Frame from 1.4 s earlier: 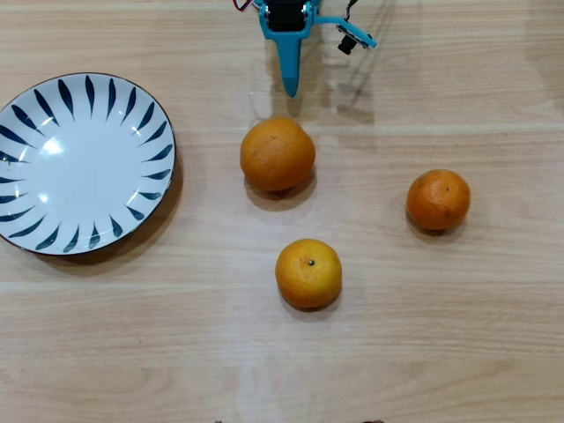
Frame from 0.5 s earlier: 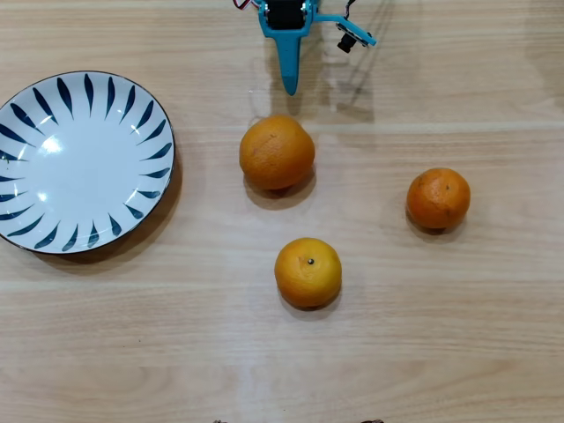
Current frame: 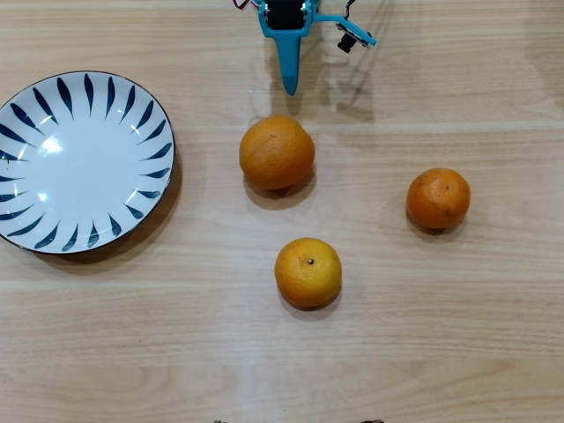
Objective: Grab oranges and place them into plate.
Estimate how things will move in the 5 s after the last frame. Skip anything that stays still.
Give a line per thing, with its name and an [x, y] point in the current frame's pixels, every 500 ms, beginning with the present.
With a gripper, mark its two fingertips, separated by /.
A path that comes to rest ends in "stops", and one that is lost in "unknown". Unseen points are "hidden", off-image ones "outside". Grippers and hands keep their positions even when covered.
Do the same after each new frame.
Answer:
gripper: [291, 98]/[290, 98] [291, 98]/[290, 98] [291, 98]/[290, 98] [293, 97]/[293, 97] [311, 73]/[311, 73] [336, 69]/[336, 69] [349, 86]/[349, 86] [325, 92]/[272, 116] [324, 110]/[272, 134] [312, 134]/[270, 151] [309, 137]/[281, 149]

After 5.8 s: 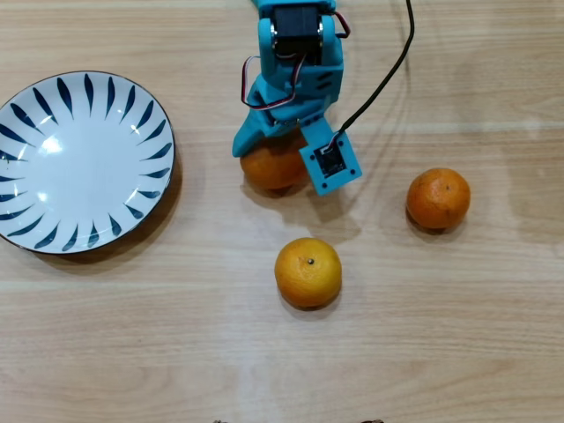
large orange: [277, 153] [281, 161] [232, 145] [169, 124] [132, 121] [102, 122] [77, 119] [73, 104] stops
gripper: [302, 128]/[254, 144] [303, 141]/[257, 157] [302, 140]/[262, 153] [224, 115]/[174, 124] [111, 104]/[61, 104] [121, 126]/[76, 127] [163, 85]/[93, 88] [384, 77]/[350, 88] [480, 136]/[423, 159] [472, 179]/[416, 192] [465, 194]/[411, 206]

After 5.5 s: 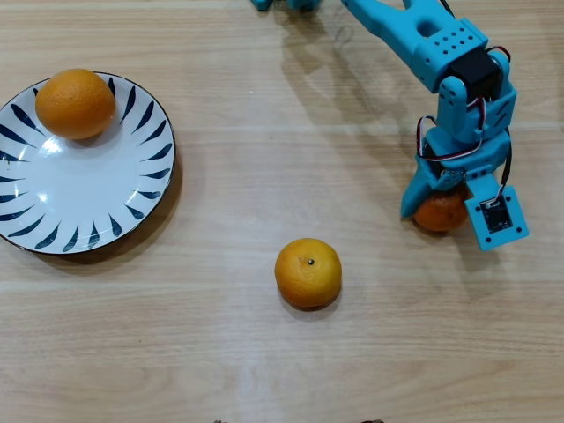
small dark orange: [441, 202] [420, 179] [316, 172] [213, 164] [109, 157] [115, 153] [120, 150] stops
gripper: [460, 199]/[421, 207] [434, 176]/[392, 190] [197, 143]/[144, 147] [142, 162]/[100, 163] [141, 154]/[88, 156] [270, 150]/[207, 150] [402, 189]/[337, 197] [352, 240]/[295, 244] [347, 264]/[293, 268] [333, 268]/[281, 270] [331, 269]/[291, 271]

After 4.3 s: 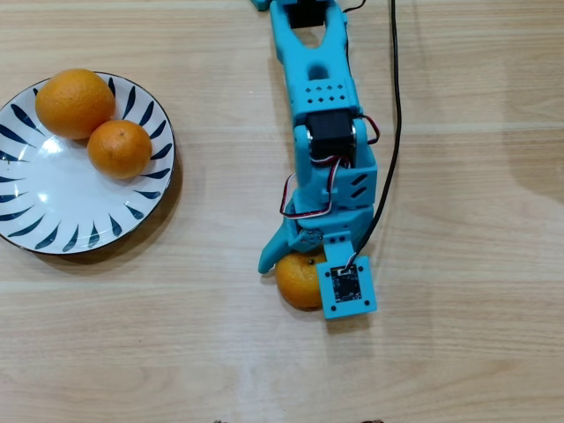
yellowish orange: [308, 272] [310, 274] [313, 270] [245, 213] [83, 133] [51, 181] [56, 184] [61, 188] stops
gripper: [337, 268]/[285, 270] [331, 269]/[290, 270] [332, 270]/[291, 273] [279, 205]/[230, 210] [107, 131]/[55, 127] [86, 189]/[43, 187] [90, 183]/[30, 180] [136, 105]/[119, 107] [274, 67]/[274, 67] [289, 80]/[289, 80] [298, 88]/[298, 88]

